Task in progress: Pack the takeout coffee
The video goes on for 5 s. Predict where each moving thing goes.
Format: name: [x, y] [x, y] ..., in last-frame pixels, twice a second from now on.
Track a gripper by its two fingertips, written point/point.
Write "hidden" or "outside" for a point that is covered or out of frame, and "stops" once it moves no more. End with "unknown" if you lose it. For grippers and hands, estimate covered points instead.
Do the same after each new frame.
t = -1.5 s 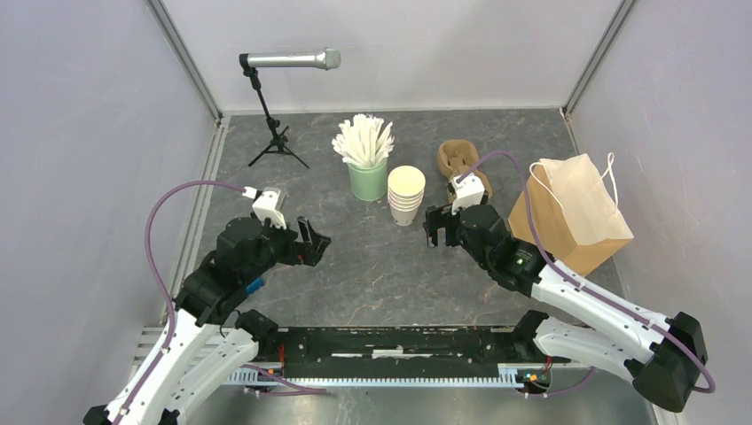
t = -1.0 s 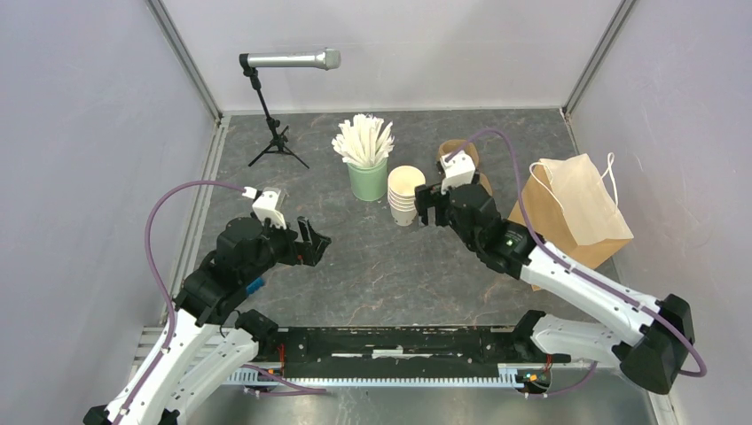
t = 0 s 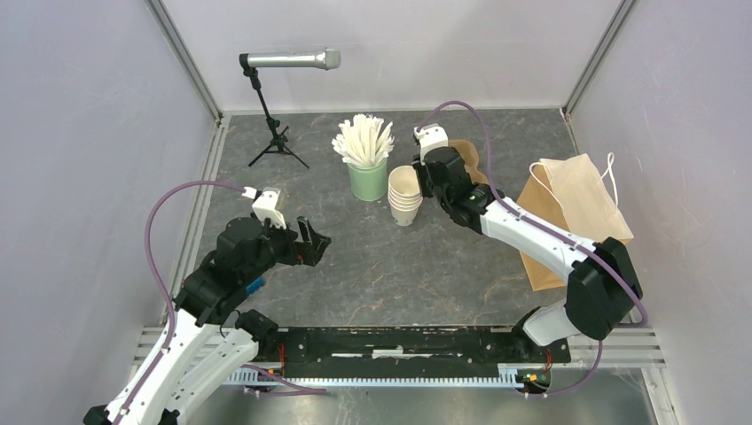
stack of paper cups: [405, 196] [402, 209] [398, 223] [395, 236] [395, 237] [395, 237] [396, 239] [397, 240] [398, 242] stops
green paper cup: [405, 189] [402, 203] [398, 217] [395, 229] [395, 231] [395, 230] [396, 231] [397, 233] [398, 235] stops
robot's left gripper: [298, 233]/[328, 238] [299, 233]/[329, 238] [302, 235]/[331, 238] [345, 231]/[362, 227] [361, 237]/[373, 231] stops
robot's right gripper: [421, 175]/[429, 173] [421, 171]/[421, 171] [415, 177]/[415, 177] [407, 212]/[407, 212] [406, 213]/[406, 213] [406, 216]/[414, 212] [402, 215]/[414, 205] [384, 232]/[392, 222] [380, 231]/[387, 222] [378, 239]/[386, 228] [380, 242]/[390, 228]

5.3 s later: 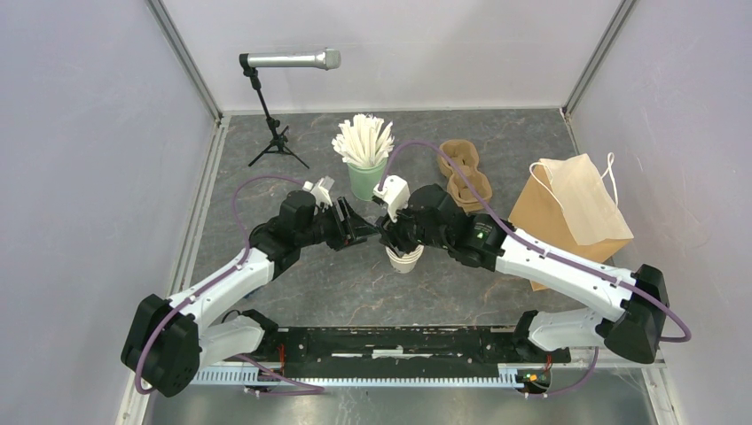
green paper cup: [403, 242] [404, 242] [404, 242] [404, 243] [405, 242] [406, 240] [407, 237] [408, 235] [409, 227] [404, 210] [388, 227]
robot's left gripper: [366, 237]/[378, 231] [370, 239]/[381, 232] [371, 241]/[382, 234] [372, 242]/[382, 234] [374, 242]/[383, 234] [381, 244]/[389, 236] [383, 244]/[391, 236] [386, 246]/[394, 238] [387, 246]/[396, 238] [381, 239]/[393, 231] [322, 222]/[347, 213]
robot's right gripper: [380, 239]/[390, 225] [383, 238]/[392, 226] [385, 238]/[391, 230] [385, 241]/[391, 232] [393, 242]/[394, 241] [395, 241]/[397, 238] [395, 237]/[395, 237] [398, 239]/[398, 239] [399, 229]/[399, 229] [400, 200]/[400, 200] [368, 225]/[368, 225]

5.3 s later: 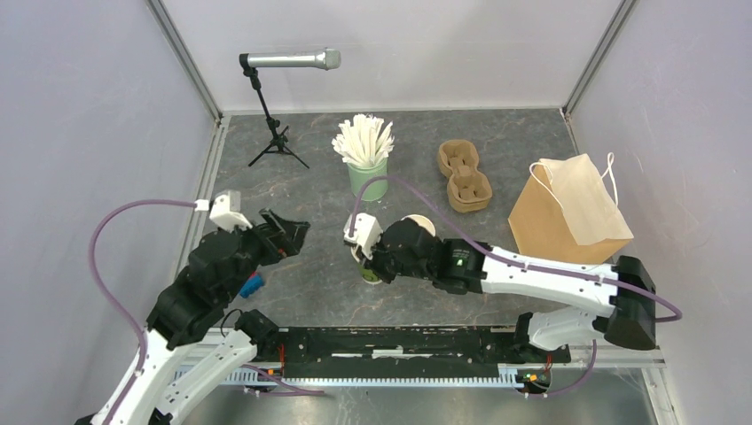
stack of paper cups: [416, 239] [415, 239] [414, 239] [413, 239] [413, 236] [414, 229] [417, 221] stops
green paper cup: [372, 263] hidden hidden [383, 277] stops
robot's left gripper: [279, 230]/[307, 222] [268, 236]/[299, 230] [271, 238]/[302, 233] [275, 239]/[306, 234] [277, 240]/[309, 235] [280, 241]/[312, 235] [268, 242]/[290, 232] [271, 224]/[282, 219] [275, 228]/[283, 224] [278, 227]/[279, 227] [277, 231]/[277, 231]
robot's right gripper: [360, 261]/[360, 261] [366, 288]/[370, 278] [399, 280]/[408, 269] [423, 275]/[439, 263] [412, 261]/[431, 250] [419, 246]/[437, 237] [421, 247]/[439, 237] stops

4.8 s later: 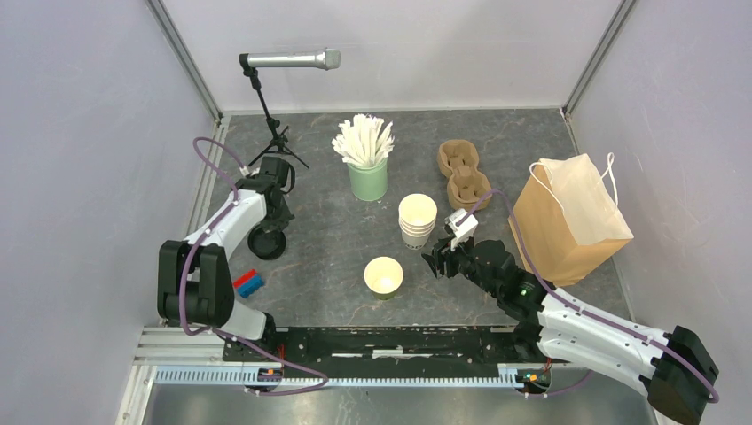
black cup lid: [268, 242] [284, 235] [302, 228] [336, 258] [347, 279] [345, 279] [346, 276] [349, 267] [366, 236] [392, 230] [395, 236]
robot's left gripper: [278, 229]/[278, 229] [274, 221]/[274, 221] [290, 217]/[290, 217] [323, 220]/[323, 220] [313, 243]/[321, 239] [318, 268]/[330, 266] [323, 272]/[334, 270] [330, 273]/[330, 273] [341, 231]/[341, 231] [379, 236]/[379, 236] [386, 241]/[386, 241]
robot's right gripper: [421, 253]/[437, 241] [421, 253]/[436, 241] [411, 256]/[426, 237] [389, 265]/[401, 223] [389, 256]/[408, 216] [401, 255]/[422, 218] [402, 254]/[424, 218] [398, 256]/[419, 221] [396, 258]/[415, 219] [406, 271]/[428, 231] [396, 261]/[420, 222]

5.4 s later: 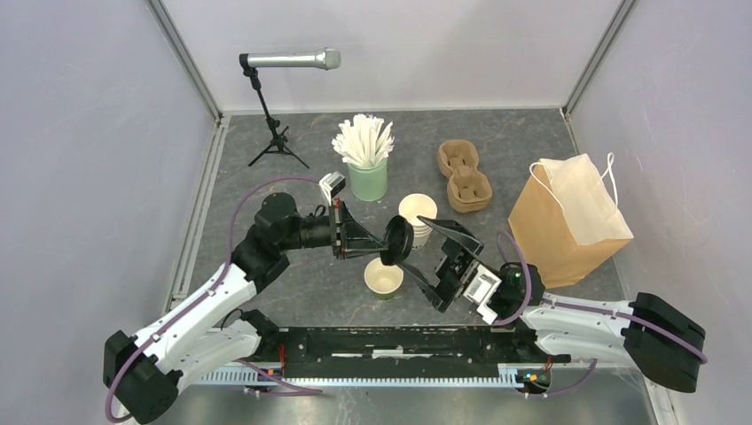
black cup lid: [397, 241] [400, 242] [401, 242] [401, 241] [401, 233] [384, 232] [382, 258] [382, 269] stops
robot's left gripper: [388, 246]/[388, 246] [389, 248]/[389, 248] [390, 248]/[390, 248] [389, 250]/[390, 248] [369, 244]/[384, 235] [316, 248]/[338, 235] [327, 262]/[342, 250] [333, 266]/[346, 254] stops
robot's right gripper: [393, 260]/[416, 221] [390, 263]/[411, 224] [389, 264]/[410, 225] [392, 263]/[410, 228] [393, 254]/[410, 219] [380, 242]/[393, 210] [385, 271]/[395, 240] [377, 281]/[386, 251] [379, 285]/[388, 255] [374, 284]/[383, 252] [374, 284]/[383, 251]

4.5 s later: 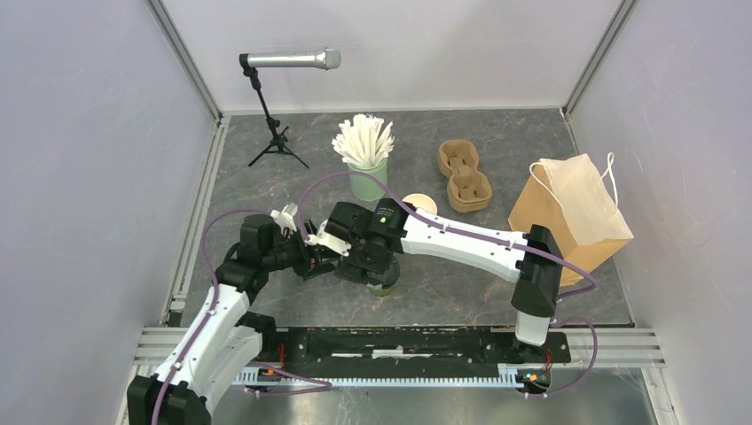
robot's left gripper: [334, 266]/[347, 254] [336, 267]/[348, 254] [340, 269]/[351, 258] [348, 269]/[362, 260] [351, 268]/[365, 261] [354, 271]/[364, 266] [355, 270]/[364, 266] [357, 278]/[368, 271] [362, 278]/[370, 271] stops
robot's right gripper: [374, 284]/[383, 252] [374, 284]/[383, 251] [379, 276]/[388, 250] [397, 264]/[397, 264] [376, 264]/[376, 264] [379, 269]/[379, 269] stops

